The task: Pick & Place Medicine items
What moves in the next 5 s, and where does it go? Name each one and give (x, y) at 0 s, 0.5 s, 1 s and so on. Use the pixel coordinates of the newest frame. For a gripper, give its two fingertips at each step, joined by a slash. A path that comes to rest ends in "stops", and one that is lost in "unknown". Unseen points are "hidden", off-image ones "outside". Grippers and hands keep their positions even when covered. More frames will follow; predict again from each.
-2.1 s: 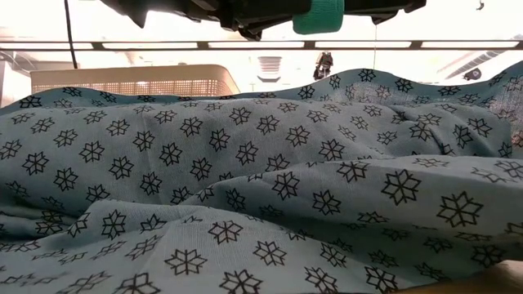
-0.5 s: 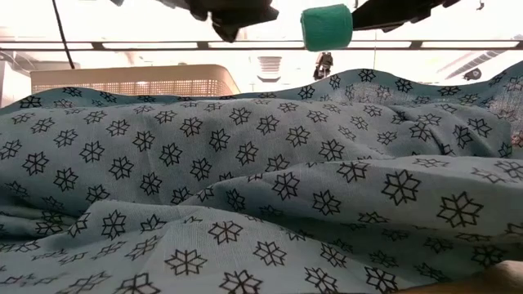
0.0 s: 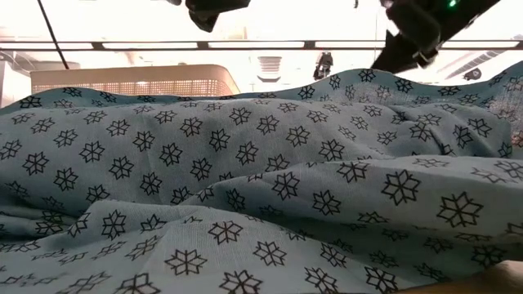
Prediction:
robot's right gripper: (362, 81)/(362, 81) (370, 100)/(371, 100) (380, 111)/(380, 111) (395, 135)/(396, 135) (395, 117)/(396, 117) (402, 132)/(402, 132) (405, 135)/(405, 135) (407, 149)/(407, 149) (407, 156)/(408, 156) (408, 158)/(408, 158) (407, 159)/(410, 160)

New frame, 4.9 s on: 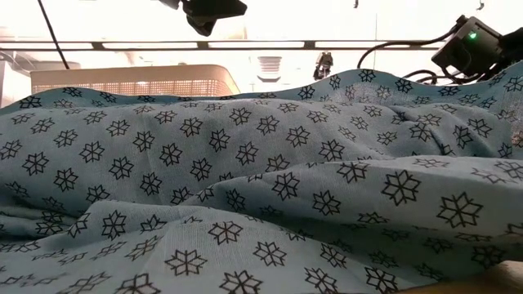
robot's left gripper: (245, 8)/outside (245, 8)/outside (244, 8)/outside (245, 8)/outside (244, 8)/outside (245, 8)/outside (245, 8)/outside (243, 11)/outside (230, 39)/(227, 29) (204, 15)/outside (135, 51)/(129, 22)
robot's right gripper: (408, 159)/(410, 159) (405, 158)/(412, 161) (396, 144)/(403, 147) (384, 127)/(391, 131) (366, 70)/(366, 77) (368, 49)/(365, 58) stops

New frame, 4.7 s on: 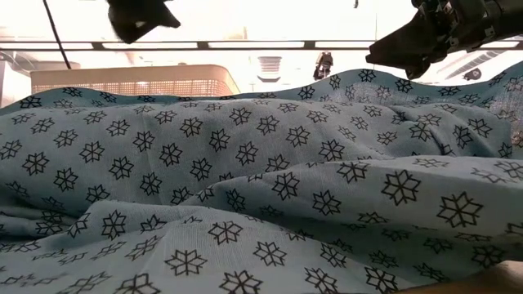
robot's left gripper: (176, 24)/outside (92, 67)/(85, 33) (5, 19)/outside outside outside outside outside outside outside stops

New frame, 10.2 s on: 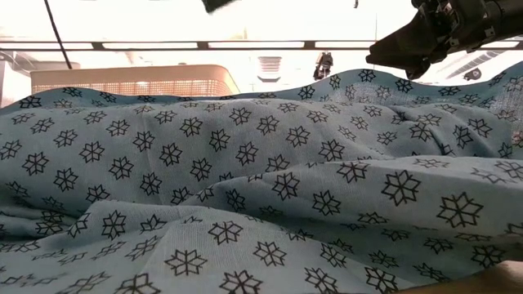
dark green bandage roll: (217, 1) (264, 14) (285, 23) (306, 48) (326, 73) (329, 69) (329, 69) (328, 69) (328, 69) (327, 72) (325, 75)
robot's left gripper: outside (265, 17)/(270, 4) (278, 4)/outside (303, 47)/(309, 42) (321, 72)/(326, 66) (324, 67)/(328, 62) (323, 68)/(328, 62) (324, 66)/(329, 61) (323, 68)/(328, 62) (321, 74)/(325, 69) (321, 74)/(325, 69)
robot's right gripper: (369, 51)/(366, 59) (369, 52)/(366, 60) (369, 52)/(366, 60) (369, 52)/(366, 61) (369, 52)/(366, 60) (369, 52)/(366, 61) (369, 52)/(366, 61) (368, 53)/(366, 61) (365, 69)/(362, 74) (351, 73)/(349, 72) (345, 75)/(342, 73)

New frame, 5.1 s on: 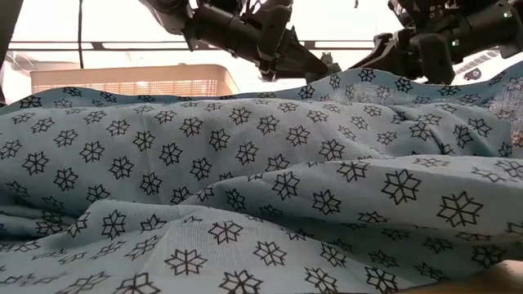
robot's left gripper: (321, 74)/(325, 68) (321, 73)/(326, 68) (321, 73)/(326, 68) (321, 73)/(326, 68) (323, 70)/(328, 64) (322, 68)/(330, 58) (322, 66)/(332, 52) (286, 52)/(293, 38) (257, 46)/(270, 43) (263, 48)/(269, 43) (264, 59)/(272, 53)
robot's right gripper: (343, 79)/(340, 76) (336, 69)/(335, 68) (337, 71)/(336, 70) (337, 70)/(337, 70) (337, 70)/(337, 70) (337, 70)/(337, 70) (338, 70)/(338, 70) (366, 81)/(366, 81) (391, 99)/(392, 99) (406, 113)/(406, 113) (402, 112)/(402, 112)

